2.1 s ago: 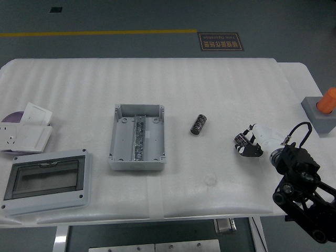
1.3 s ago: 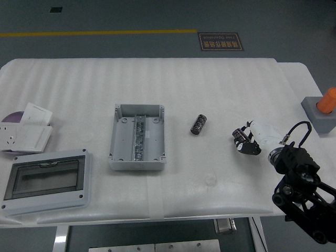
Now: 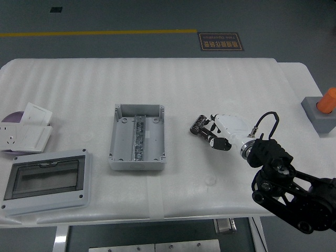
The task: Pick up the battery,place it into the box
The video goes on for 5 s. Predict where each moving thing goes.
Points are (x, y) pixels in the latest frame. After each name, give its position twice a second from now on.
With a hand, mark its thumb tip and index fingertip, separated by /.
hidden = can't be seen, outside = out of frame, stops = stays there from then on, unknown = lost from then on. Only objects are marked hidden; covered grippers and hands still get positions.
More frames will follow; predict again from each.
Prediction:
black cylindrical battery: (208, 135) (205, 137) (198, 144) (198, 143) (199, 142) (202, 141) (202, 140) (203, 139) (203, 138) (192, 131) (165, 118)
white five-fingered robot hand: (208, 137)/(204, 124) (195, 144)/(202, 124) (195, 144)/(207, 124) (191, 147)/(202, 127) (190, 151)/(199, 132) (193, 148)/(200, 134) (197, 145)/(201, 134) (199, 143)/(202, 133) (198, 142)/(202, 132) (187, 136)/(192, 125) (161, 124)/(163, 111)

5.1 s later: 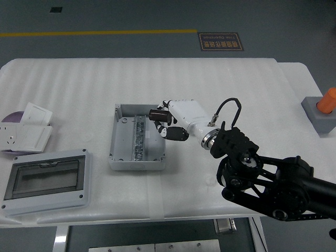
black cylindrical battery: (160, 115) (147, 132) (142, 126) (143, 114) stops
black cylindrical battery: hidden (198, 124) (198, 124) (198, 124) (198, 124) (198, 125) (197, 126) (192, 122) (171, 119) (150, 132) (152, 145)
white five-fingered robot hand: (155, 122)/(158, 109) (147, 139)/(143, 118) (164, 133)/(163, 108) (191, 131)/(193, 108) (189, 131)/(197, 111) (189, 131)/(196, 112) (189, 132)/(195, 115) (184, 128)/(190, 114) (165, 125)/(170, 108) (142, 135)/(145, 110) (150, 133)/(152, 103)

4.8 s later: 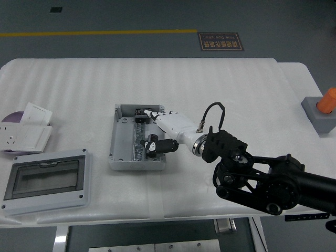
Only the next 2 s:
white five-fingered robot hand: (141, 142)/(141, 111) (164, 120)/(169, 91) (206, 98)/(221, 75) (238, 97)/(246, 82) (270, 109)/(271, 82)

